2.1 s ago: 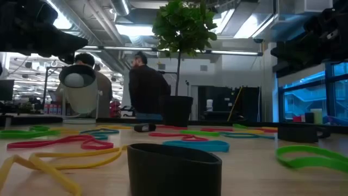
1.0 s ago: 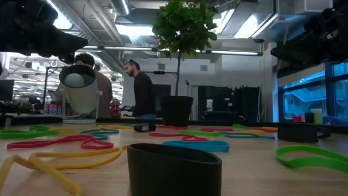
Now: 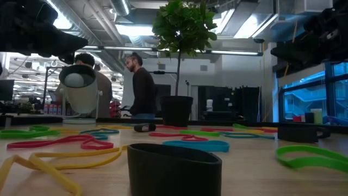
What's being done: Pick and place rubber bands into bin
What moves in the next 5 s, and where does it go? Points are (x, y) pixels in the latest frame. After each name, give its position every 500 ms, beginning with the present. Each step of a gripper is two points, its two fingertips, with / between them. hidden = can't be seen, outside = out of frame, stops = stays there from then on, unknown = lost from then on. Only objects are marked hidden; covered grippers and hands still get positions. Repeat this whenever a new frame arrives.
green rubber band: (246, 127) (246, 127) (246, 127) (246, 127) (246, 127) (246, 127) (245, 127) (251, 99) (275, 63) hidden hidden
robot's right gripper: (273, 52)/(273, 52) (273, 30)/(273, 30) (268, 5)/(268, 5) (233, 28)/(233, 28) (234, 86)/(238, 87) (232, 121)/(241, 121) (239, 127)/(240, 127) (245, 107)/(245, 107) (275, 60)/(275, 60) (335, 39)/(335, 39) outside

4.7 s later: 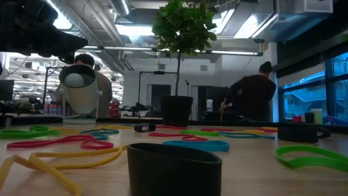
robot's left gripper: (87, 43)/(87, 43) (87, 43)/(87, 43) (87, 43)/(87, 43) (87, 43)/(87, 43) (87, 43)/(87, 43) (87, 43)/(87, 43) (87, 43)/(87, 43) (87, 43)/(87, 43) (87, 43)/(87, 43) (88, 43)/(88, 43) (94, 48)/(90, 42)

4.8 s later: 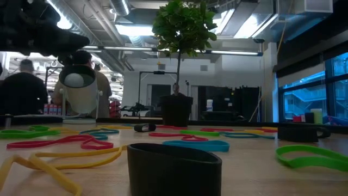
yellow rubber band: (114, 127) (114, 127) (114, 127) (114, 127) (114, 127) (114, 127) (112, 122) (141, 81) (217, 60) (328, 33) hidden
robot's left gripper: (89, 44)/(88, 42) (108, 41)/(105, 33) (138, 53)/(142, 49) (132, 77)/(138, 75) (124, 89)/(129, 88) (112, 124)/(115, 126) (111, 126)/(111, 126) (151, 75)/(151, 75) (232, 26)/(232, 26) outside outside
robot's right gripper: outside (345, 32)/(345, 32) (291, 29)/(291, 29) (267, 48)/(267, 48) (267, 48)/(267, 49) (263, 47)/(263, 49) (262, 48)/(262, 49) (275, 55)/(275, 55) (288, 46)/(288, 46) stops

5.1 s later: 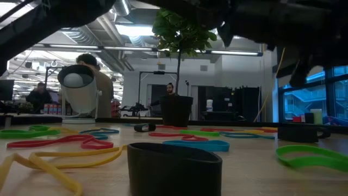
red rubber band: (272, 130) (272, 130) (272, 130) (272, 130) (272, 130) (272, 130) (272, 130) (272, 130) (278, 120) (283, 113) hidden
robot's left gripper: outside outside outside (275, 62)/(275, 62) (234, 77)/(234, 77) (195, 93)/(195, 93) (144, 63)/(144, 63) (115, 49)/(115, 49) (105, 55)/(105, 55) stops
robot's right gripper: (289, 45)/(289, 46) (290, 47)/(290, 48) (290, 47)/(290, 48) (270, 58)/(270, 59) (269, 94)/(271, 95) (269, 107)/(276, 108) (275, 127)/(283, 128) (276, 136)/(284, 137) (285, 124)/(285, 124) (291, 67)/(291, 67) outside

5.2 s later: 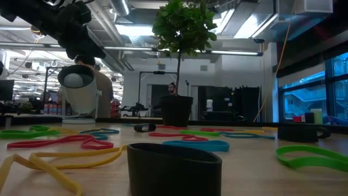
black rubber band: (145, 128) (145, 128) (145, 128) (145, 128) (145, 128) (145, 128) (145, 128) (145, 128) (169, 108) hidden hidden
robot's left gripper: (106, 56)/(106, 56) (106, 56)/(106, 56) (106, 56)/(106, 56) (106, 56)/(106, 56) (113, 49)/(113, 45) (142, 56)/(144, 48) (154, 97)/(162, 93) (140, 130)/(149, 132) (164, 117)/(164, 117) (231, 34)/(232, 34) outside
robot's right gripper: outside outside outside outside outside (347, 42)/(345, 47) (293, 28)/(292, 29) (303, 26)/(301, 27) (307, 35)/(306, 35) stops

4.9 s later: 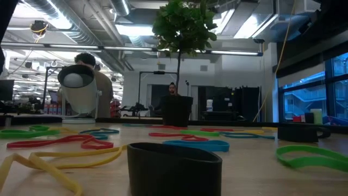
blue rubber band: (246, 136) (246, 136) (246, 136) (246, 136) (246, 136) (246, 136) (246, 136) (246, 136) (246, 135) (249, 123) (262, 78)
robot's left gripper: outside outside outside outside outside outside (244, 23)/(244, 23) (148, 23)/(148, 23) (105, 25)/(105, 25) (97, 30)/(97, 30) (97, 30)/(97, 30)
robot's right gripper: (308, 37)/(307, 38) (306, 35)/(305, 36) (305, 35)/(304, 36) (305, 36)/(304, 37) (305, 36)/(304, 37) (305, 35)/(304, 36) (282, 47)/(280, 49) (235, 89)/(237, 94) (235, 135)/(241, 135) (243, 145)/(244, 145) (252, 75)/(252, 75)

